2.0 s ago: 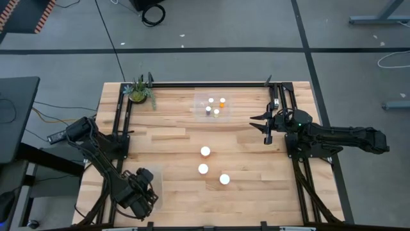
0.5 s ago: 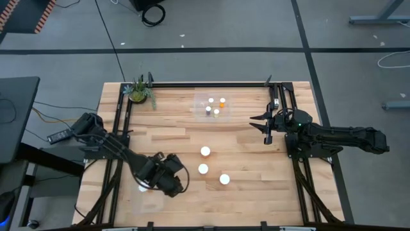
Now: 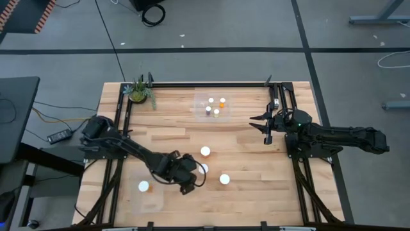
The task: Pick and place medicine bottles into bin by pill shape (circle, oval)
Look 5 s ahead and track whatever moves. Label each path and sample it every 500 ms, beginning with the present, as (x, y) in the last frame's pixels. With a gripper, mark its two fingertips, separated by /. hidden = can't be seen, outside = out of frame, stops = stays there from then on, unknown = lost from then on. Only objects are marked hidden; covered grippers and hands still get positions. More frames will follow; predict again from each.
orange pill bottle with white cap: (203, 169) (204, 169) (204, 169) hidden hidden hidden hidden hidden (174, 188) hidden hidden
robot's left gripper: (187, 169)/(191, 177) (194, 163)/(200, 175) (201, 164)/(205, 177) (206, 163)/(208, 175) (206, 165)/(207, 174) (198, 173)/(199, 182) (185, 183)/(187, 193) (178, 189)/(181, 198) (176, 187)/(179, 197) (166, 178)/(170, 188) (152, 177)/(159, 186)

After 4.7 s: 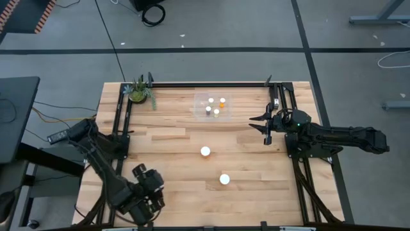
robot's left gripper: (158, 178)/(164, 187) (151, 175)/(158, 183) (151, 175)/(157, 182) (148, 171)/(156, 180) (159, 169)/(166, 178) (181, 165)/(186, 175) (189, 151)/(193, 163) (196, 146)/(200, 156) (202, 150)/(205, 160) (207, 149)/(209, 160) (212, 150)/(212, 161)

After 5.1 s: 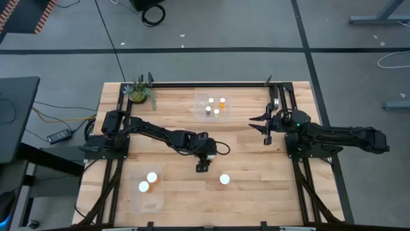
orange pill bottle with white cap: (210, 154) (211, 154) (211, 156) (209, 160) hidden hidden (171, 187) (159, 192) stops
robot's left gripper: (212, 150)/(212, 161) (215, 150)/(215, 162) (215, 153)/(215, 162) (208, 162)/(208, 171) (196, 181)/(197, 190) (185, 191)/(187, 201) (176, 183)/(179, 193) (160, 186)/(165, 195) (158, 187)/(164, 195) stops

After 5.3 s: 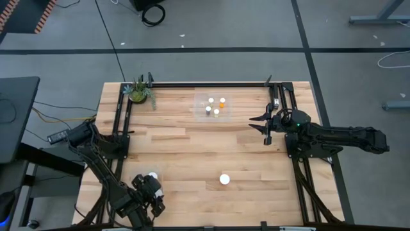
orange pill bottle with white cap: (224, 180) (224, 180) (224, 180) (224, 180) (224, 180) (224, 180) (224, 180) (223, 180) (215, 183) hidden (171, 184)
robot's left gripper: (157, 188)/(164, 196) (164, 183)/(169, 192) (186, 182)/(189, 191) (202, 174)/(204, 185) (215, 171)/(216, 183) (221, 173)/(220, 187) (228, 173)/(227, 186) (229, 175)/(228, 185) (219, 180)/(218, 189) (190, 182)/(191, 192) (175, 182)/(179, 192)

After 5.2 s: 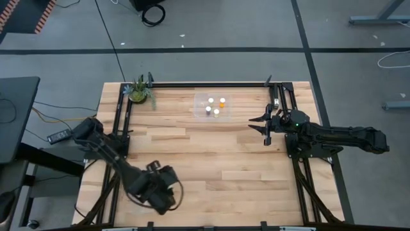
orange pill bottle with white cap: hidden hidden (146, 187) hidden hidden hidden hidden hidden hidden hidden (147, 196)
orange pill bottle with white cap: (171, 184) hidden hidden hidden (145, 184) (145, 183) (144, 182) (144, 181) (143, 181) hidden hidden
robot's left gripper: (169, 178)/(173, 188) (149, 173)/(155, 181) (141, 172)/(148, 180) (140, 176)/(148, 182) (141, 179)/(148, 186) (141, 179)/(149, 186) (142, 176)/(149, 183) (142, 176)/(150, 183) (137, 173)/(147, 181) (144, 165)/(152, 175) (170, 157)/(174, 166)

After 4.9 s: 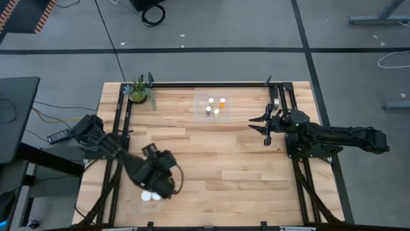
robot's left gripper: (163, 157)/(168, 166) (190, 155)/(191, 161) (193, 140)/(193, 140) (192, 126)/(192, 126) (190, 128)/(190, 128) (182, 129)/(182, 129) (175, 131)/(175, 131) (170, 132)/(170, 132) stops
robot's right gripper: (249, 125)/(249, 120) (249, 125)/(249, 120) (249, 125)/(249, 120) (249, 125)/(249, 120) (249, 125)/(249, 120) (249, 125)/(249, 120) (249, 125)/(249, 120) (249, 125)/(249, 120) (254, 121)/(255, 116) (266, 117)/(267, 112) (268, 130)/(267, 124)

